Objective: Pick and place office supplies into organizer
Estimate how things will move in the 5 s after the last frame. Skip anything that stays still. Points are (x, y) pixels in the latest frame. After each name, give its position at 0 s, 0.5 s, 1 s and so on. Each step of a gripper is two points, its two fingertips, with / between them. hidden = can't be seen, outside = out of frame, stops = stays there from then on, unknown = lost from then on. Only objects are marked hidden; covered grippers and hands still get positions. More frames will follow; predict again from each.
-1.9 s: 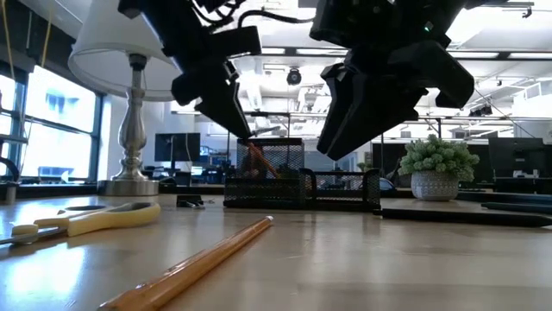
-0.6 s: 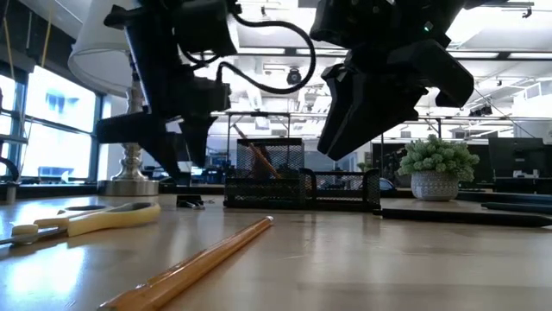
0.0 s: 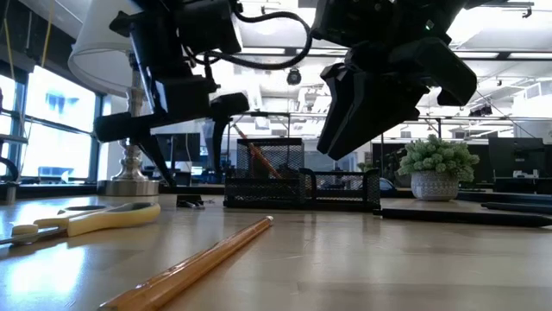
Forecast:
black binder clip: (190, 201) (190, 201) (189, 201) (183, 191) (201, 167) (263, 150) hidden hidden hidden hidden hidden
robot's left gripper: (217, 174)/(176, 187) (209, 197)/(171, 206) (198, 203)/(172, 208) (184, 200)/(165, 204) (230, 147)/(216, 152) (267, 142)/(259, 148) (266, 155)/(253, 167) (217, 149)/(206, 156) (93, 129)/(81, 125) outside outside
robot's right gripper: (331, 157)/(321, 151) (332, 157)/(322, 152) (330, 156)/(320, 151) (329, 156)/(319, 151) (323, 151)/(314, 147) (322, 151)/(314, 147) (328, 155)/(319, 150) (349, 165)/(343, 158) (341, 122)/(334, 121) (314, 103)/(307, 103) (305, 118)/(295, 114)

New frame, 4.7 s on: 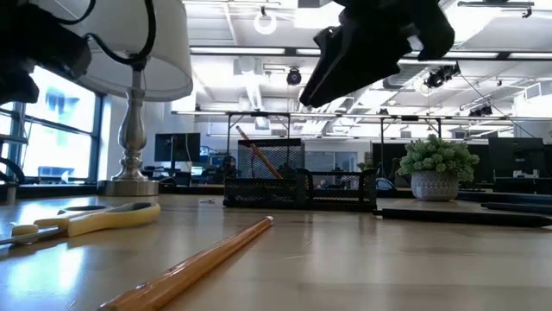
black mesh desk organizer: (296, 178) (296, 178) (296, 178) (296, 178) (296, 178) (296, 178) (296, 178) (296, 178) (294, 176) (286, 170) (273, 176)
orange pencil: (264, 160) (264, 160) (264, 160) (264, 160) (264, 160) (264, 160) (264, 160) (264, 160) (262, 160) (250, 159) (231, 157)
robot's left gripper: outside outside outside outside outside outside (187, 128)/(189, 131) (259, 130)/(258, 136) (258, 135)/(255, 144) (225, 143)/(219, 153) (221, 132)/(215, 140)
robot's right gripper: (310, 106)/(302, 104) (311, 121)/(299, 119) (335, 123)/(317, 121) (338, 121)/(320, 119) (336, 120)/(319, 118) (340, 114)/(320, 114) (396, 128)/(372, 136) (451, 116)/(415, 125) (408, 115)/(382, 122) (435, 119)/(409, 125) (428, 125)/(406, 127)

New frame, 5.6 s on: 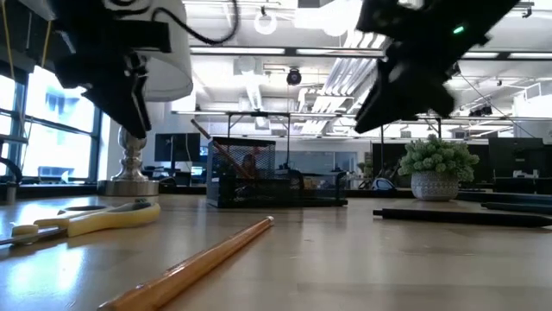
robot's left gripper: (151, 130)/(147, 138) (169, 127)/(178, 125) (160, 108)/(164, 100) (152, 110)/(153, 98) (147, 108)/(146, 94) (146, 109)/(145, 95) (145, 110)/(144, 97) (153, 103)/(156, 89) (155, 96)/(151, 89) (141, 109)/(144, 103) (143, 146)/(144, 145)
robot's right gripper: (355, 130)/(356, 121) (334, 162)/(335, 157) (298, 148)/(295, 145) (298, 182)/(294, 179) (312, 184)/(311, 183) (319, 185)/(319, 185) (316, 165)/(314, 164) (309, 110)/(309, 113) (348, 92)/(347, 92) (346, 38)/(343, 43) (325, 82)/(323, 83)

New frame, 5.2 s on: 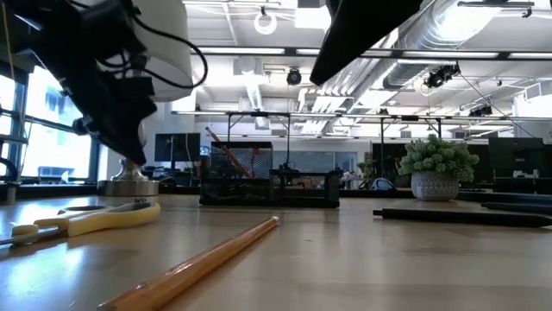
small teal eraser: (141, 202) (141, 202) (145, 202) (151, 203) (157, 204) (157, 204) (157, 204) (176, 206) (205, 210) (208, 210) (210, 211)
robot's left gripper: (144, 163)/(144, 163) (143, 190)/(147, 191) (146, 200)/(152, 201) (148, 202)/(150, 202) (168, 179)/(168, 179) (151, 172)/(151, 172) (146, 183)/(146, 183) (151, 204)/(151, 204) (168, 187)/(168, 187) (117, 163)/(116, 163) (160, 44)/(160, 44)
robot's right gripper: (318, 82)/(316, 83) (317, 85)/(316, 86) (318, 85)/(316, 86) (318, 85)/(316, 86) (325, 90)/(322, 90) (332, 91)/(329, 90) (330, 89)/(327, 88) (331, 90)/(329, 89) (327, 88)/(325, 87) (227, 140)/(237, 138) (191, 172)/(208, 171)

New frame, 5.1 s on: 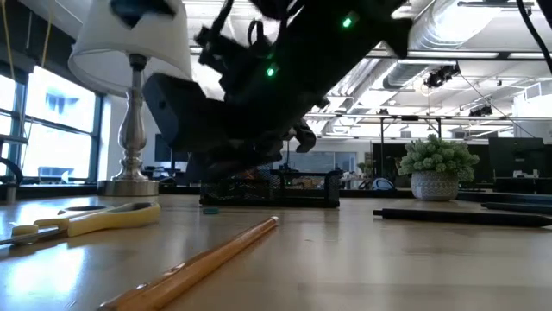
small teal eraser: (210, 211) (210, 211) (210, 211) (210, 211) (210, 211) (211, 211) (212, 212) (233, 164) (243, 133) (237, 139) (239, 148)
robot's left gripper: (179, 15)/(179, 14) outside outside outside outside outside outside outside outside stops
robot's right gripper: (191, 175)/(208, 175) (196, 168)/(212, 169) (192, 185)/(219, 186) (196, 187)/(225, 187) (193, 215)/(222, 212) (201, 222)/(221, 219) (207, 217)/(215, 216) (240, 155)/(247, 154) (244, 128)/(250, 126) (239, 141)/(245, 138) (236, 140)/(245, 137)

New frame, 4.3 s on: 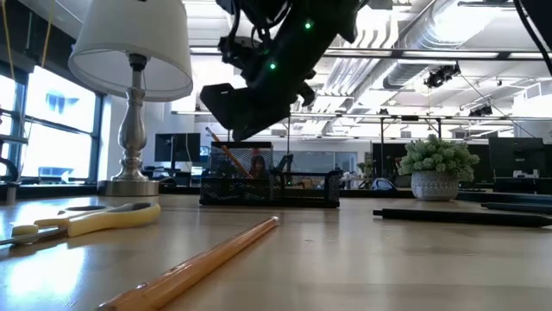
small teal eraser: (236, 138) (237, 141) (241, 159) (244, 178) (248, 197) stops
robot's right gripper: (236, 137)/(243, 135) (238, 140)/(244, 138) (233, 142)/(250, 135) (319, 122)/(331, 115) (382, 125)/(385, 117) (412, 155)/(416, 155) (443, 174)/(444, 177) (433, 172)/(434, 173) (451, 216)/(450, 213) (447, 222)/(447, 220) (442, 224)/(442, 223)

